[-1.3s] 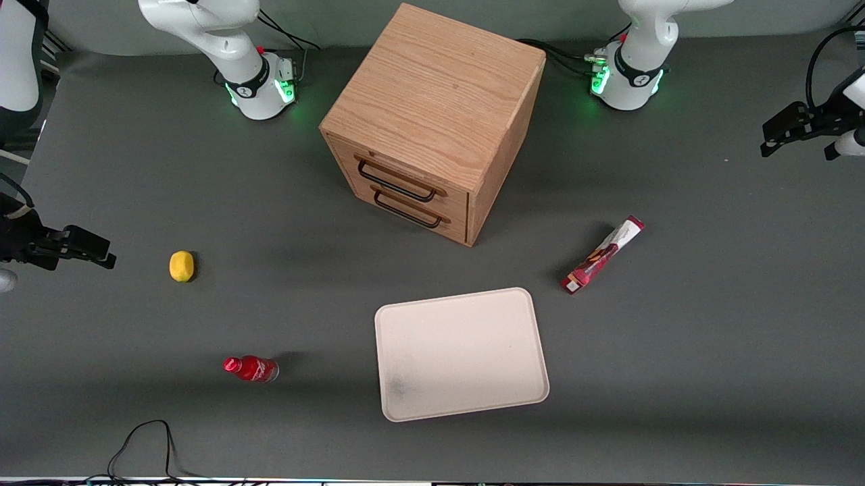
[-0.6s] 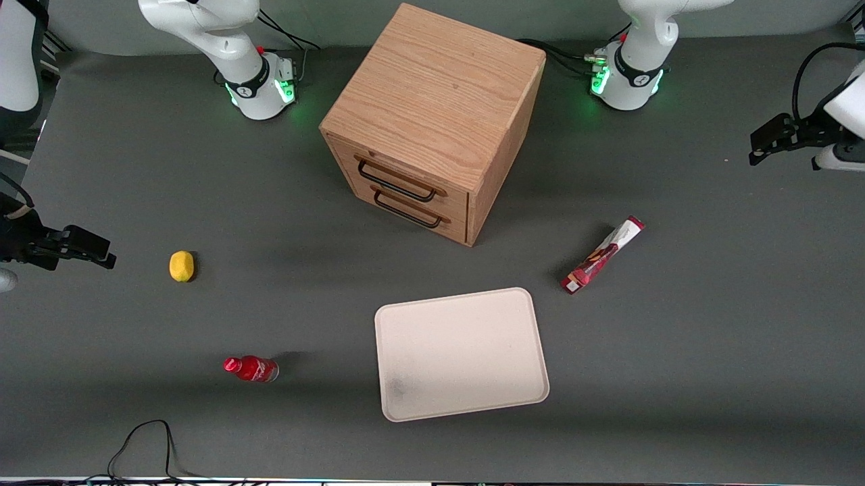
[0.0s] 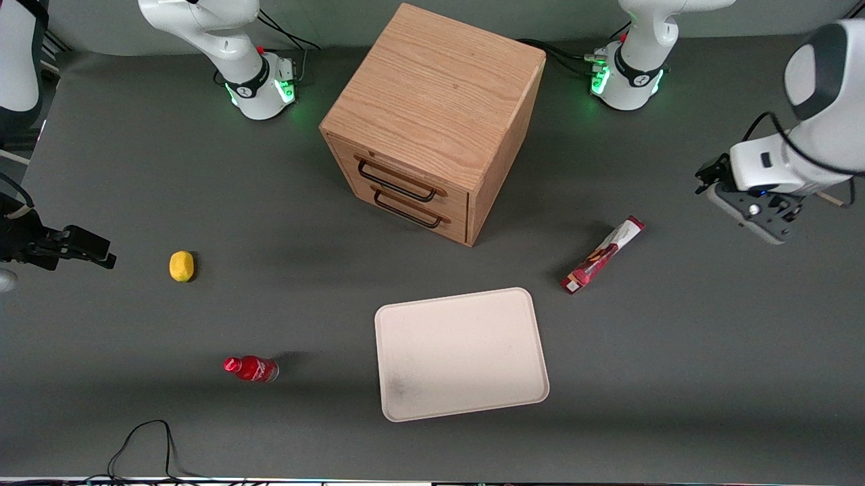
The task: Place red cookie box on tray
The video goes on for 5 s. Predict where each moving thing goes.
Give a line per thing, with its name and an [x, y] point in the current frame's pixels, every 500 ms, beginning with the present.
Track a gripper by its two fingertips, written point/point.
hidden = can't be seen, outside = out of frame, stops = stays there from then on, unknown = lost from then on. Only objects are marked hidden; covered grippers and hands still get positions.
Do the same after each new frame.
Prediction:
red cookie box: [603, 255] [603, 255] [603, 255] [603, 255] [605, 254] [620, 257] [607, 291] [563, 328] [532, 344] stops
gripper: [699, 192]/[739, 221] [636, 208]/[664, 239] [606, 235]/[633, 264] [597, 246]/[617, 267] [611, 255]/[613, 256] [630, 250]/[632, 251] [621, 287]/[624, 288] [543, 326]/[545, 326] [532, 340]/[533, 340] [517, 345]/[539, 342] [537, 351]/[580, 344]

